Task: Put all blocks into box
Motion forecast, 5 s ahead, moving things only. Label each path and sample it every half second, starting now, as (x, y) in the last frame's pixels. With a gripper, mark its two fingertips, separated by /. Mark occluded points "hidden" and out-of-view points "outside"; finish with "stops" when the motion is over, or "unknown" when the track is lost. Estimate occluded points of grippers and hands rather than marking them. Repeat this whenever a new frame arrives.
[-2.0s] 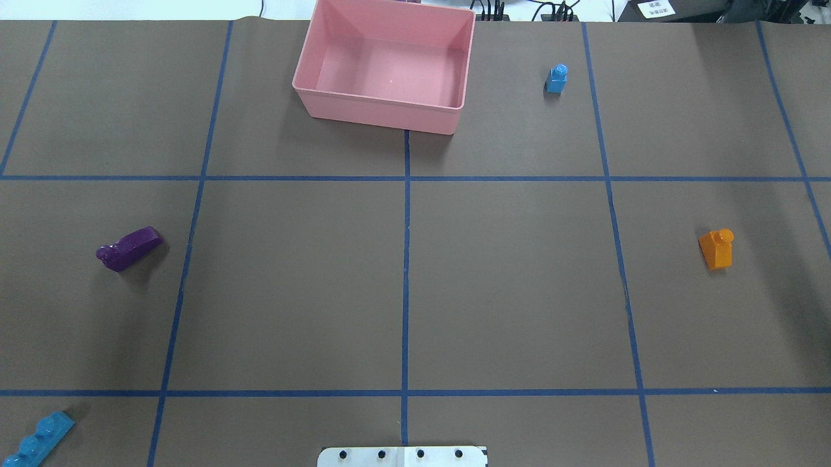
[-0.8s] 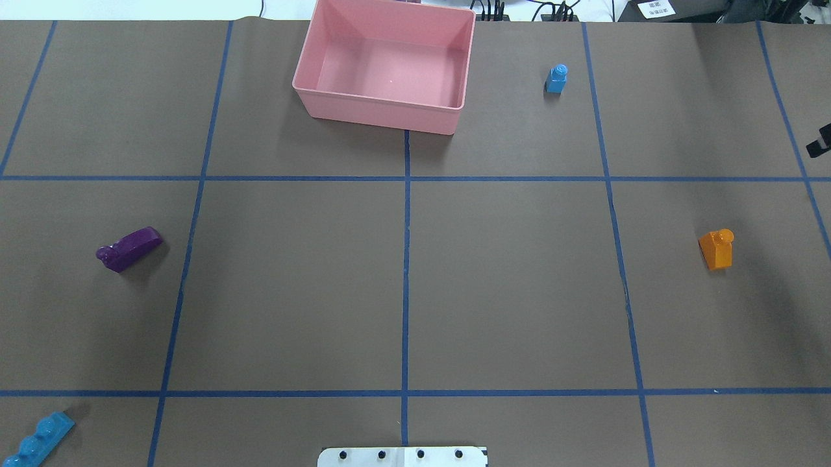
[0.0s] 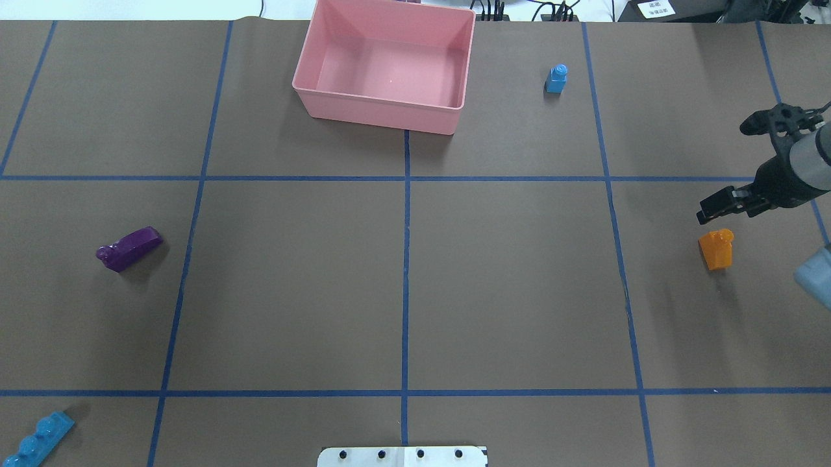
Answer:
orange block: (717, 248) (717, 248) (717, 248) (721, 242) (745, 212) (723, 160) (644, 98) (547, 51) (480, 29) (444, 22) (424, 26)
robot's left gripper: outside outside outside outside outside outside/(21, 177) (35, 196)/(78, 219) (78, 220)/(119, 244) (91, 229)/(130, 252) stops
robot's right gripper: (691, 216)/(734, 211) (688, 246)/(731, 237) (686, 247)/(725, 238) (694, 245)/(711, 242) (723, 212)/(739, 211) (712, 161)/(731, 163) (636, 91)/(656, 98) (531, 42)/(551, 52) (463, 22)/(482, 30) (428, 12)/(445, 19) (409, 22)/(426, 28)

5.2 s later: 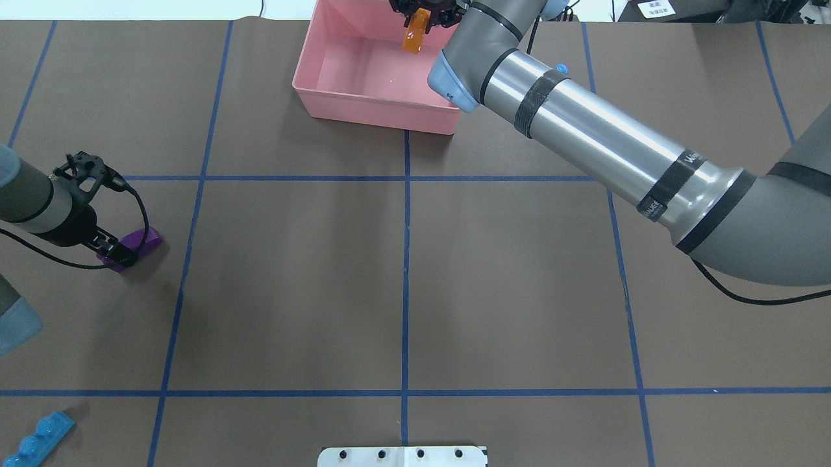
orange block: (417, 30) (412, 76) stops
purple block: (131, 249) (129, 249) (158, 225) (191, 198) (228, 167) (323, 59) (344, 25) (357, 4) (361, 8) (368, 46) (371, 66)
small blue block: (556, 79) (556, 79) (556, 79) (556, 79) (556, 79) (556, 79) (556, 79) (556, 79) (556, 79) (562, 69) (552, 30)
robot's left gripper: (96, 237)/(133, 260) (109, 245)/(140, 265) (121, 251)/(135, 260) (141, 246)/(157, 251) (228, 173)/(246, 172) (319, 60)/(337, 55) (346, 3)/outside outside (352, 6)/(370, 2) (347, 8)/outside (341, 6)/outside
robot's right gripper: (405, 24)/(422, 30) (396, 21)/(426, 31) outside/(444, 7) outside (529, 12)/(579, 9) (545, 33)/(591, 24) (539, 57)/(582, 47) (531, 76)/(571, 64) (532, 85)/(569, 74) (547, 83)/(561, 79) (544, 41)/(559, 38)

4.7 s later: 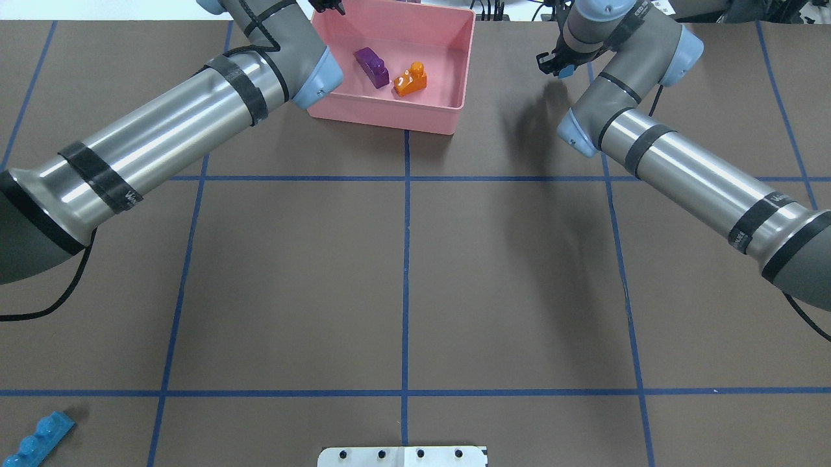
small blue block: (566, 64) (545, 15) (484, 8) (442, 26) (417, 49) (381, 83) (366, 96) stops
robot's left gripper: (345, 9)/outside (329, 5)/outside (222, 47)/(277, 51) (90, 139)/(147, 154) (10, 199)/(71, 215) outside/(28, 285) outside/(47, 372) outside/(34, 431) outside/(50, 450) (6, 440)/(60, 453) (5, 444)/(59, 457)
robot's right gripper: (548, 74)/(563, 70) (531, 25)/(548, 24) (468, 8)/(486, 10) (425, 31)/(442, 32) (403, 42)/(420, 42) (377, 27)/(423, 31) (379, 16)/(431, 23) (416, 39)/(469, 47) (430, 50)/(483, 58) (430, 50)/(483, 58) (447, 61)/(503, 65)

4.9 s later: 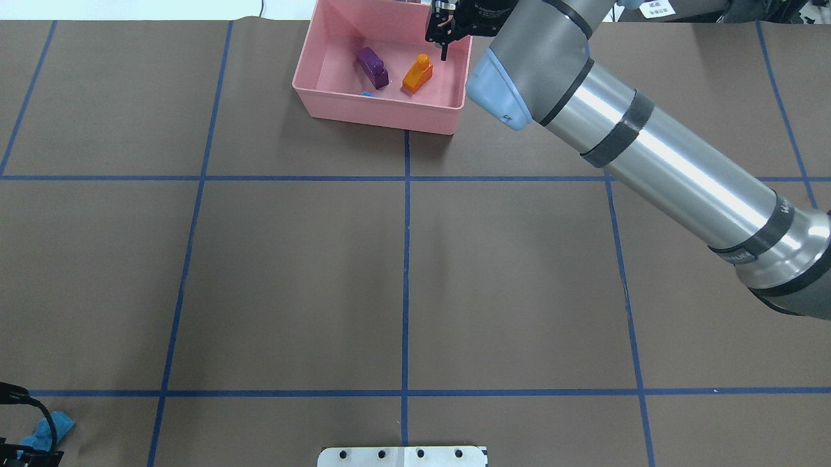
long blue block: (38, 442) (34, 445) (25, 449) (19, 446) (97, 372) (161, 307) (204, 226) (240, 136) (280, 62) (318, 16) (359, 18)
robot's left gripper: (5, 444)/(58, 457) (17, 448)/(53, 457) (4, 453)/(22, 459) (10, 451)/(27, 455) (104, 365)/(119, 365) (155, 309)/(170, 307) (205, 234)/(221, 230) (234, 134)/(251, 127) (273, 56)/(291, 48) outside outside
robot's right gripper: (442, 58)/(497, 63) (519, 90)/(578, 84) (624, 108)/(682, 93) (692, 140)/(747, 123) (702, 147)/(757, 132) (713, 157)/(766, 140) (731, 169)/(783, 152) (781, 204)/(830, 185) outside outside outside

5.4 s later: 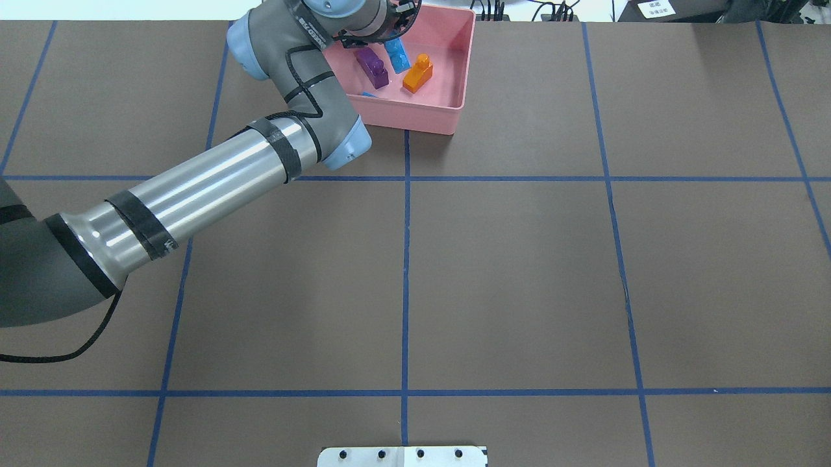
long blue block: (395, 49) (395, 65) (395, 80) (395, 88) stops
robot's left gripper: (379, 38)/(395, 30) (388, 49)/(421, 32) (390, 46)/(432, 25) (394, 43)/(436, 21) (398, 43)/(441, 22) (400, 46)/(444, 25) (402, 45)/(445, 23) (404, 44)/(447, 23) (407, 46)/(451, 25) (415, 48)/(460, 26) (416, 51)/(461, 29)

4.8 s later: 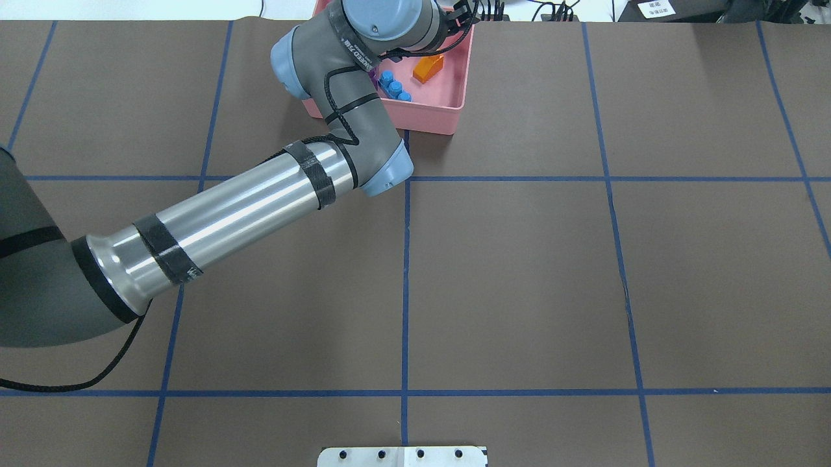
green block: hidden hidden hidden (796, 69) (678, 59) (539, 47) (456, 39) (417, 49) (419, 67) stops
robot's left gripper: (416, 50)/(461, 28) (410, 54)/(454, 33) (401, 59)/(444, 37) (371, 77)/(413, 56) (274, 75)/(314, 53) (117, 58)/(158, 38) (9, 110)/(53, 97) outside outside outside outside
robot's right gripper: outside outside outside outside (644, 62)/(662, 56) (497, 34)/(515, 32) (417, 24)/(434, 23) (391, 29)/(422, 29) outside (598, 49)/(648, 33) (736, 128)/(789, 114)

